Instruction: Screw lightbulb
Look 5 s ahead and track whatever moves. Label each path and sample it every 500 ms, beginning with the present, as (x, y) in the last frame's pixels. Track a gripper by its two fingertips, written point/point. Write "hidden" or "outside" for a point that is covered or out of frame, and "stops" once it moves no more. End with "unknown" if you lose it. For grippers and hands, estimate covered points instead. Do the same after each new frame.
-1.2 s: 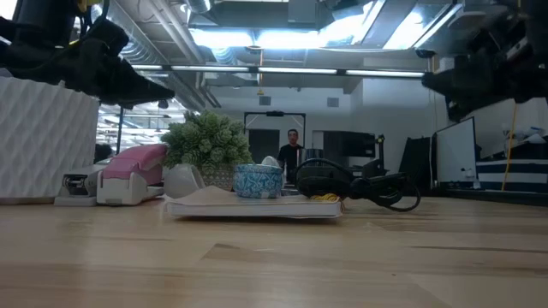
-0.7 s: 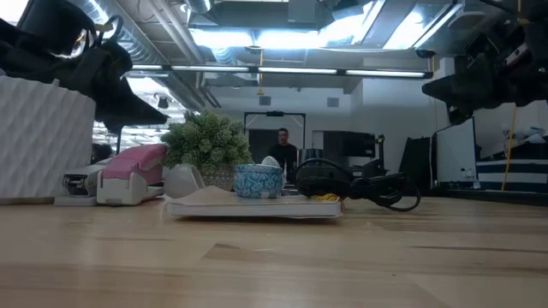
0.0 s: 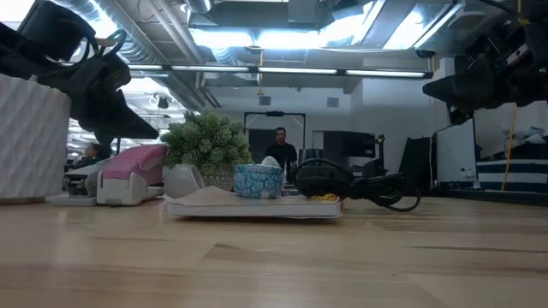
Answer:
robot's left gripper: (157, 133)/(157, 133) (145, 135)/(145, 135) (148, 117)/(148, 117) (149, 96)/(149, 96) (148, 79)/(148, 79) stops
robot's right gripper: (424, 95)/(424, 95) (432, 80)/(432, 80) (433, 78)/(432, 79) (433, 78)/(432, 79) (433, 79)/(432, 79) (433, 78)/(432, 78) (433, 77)/(432, 77) (433, 76)/(432, 77) (433, 76)/(432, 77) (435, 76)/(434, 77) (425, 83)/(425, 83)

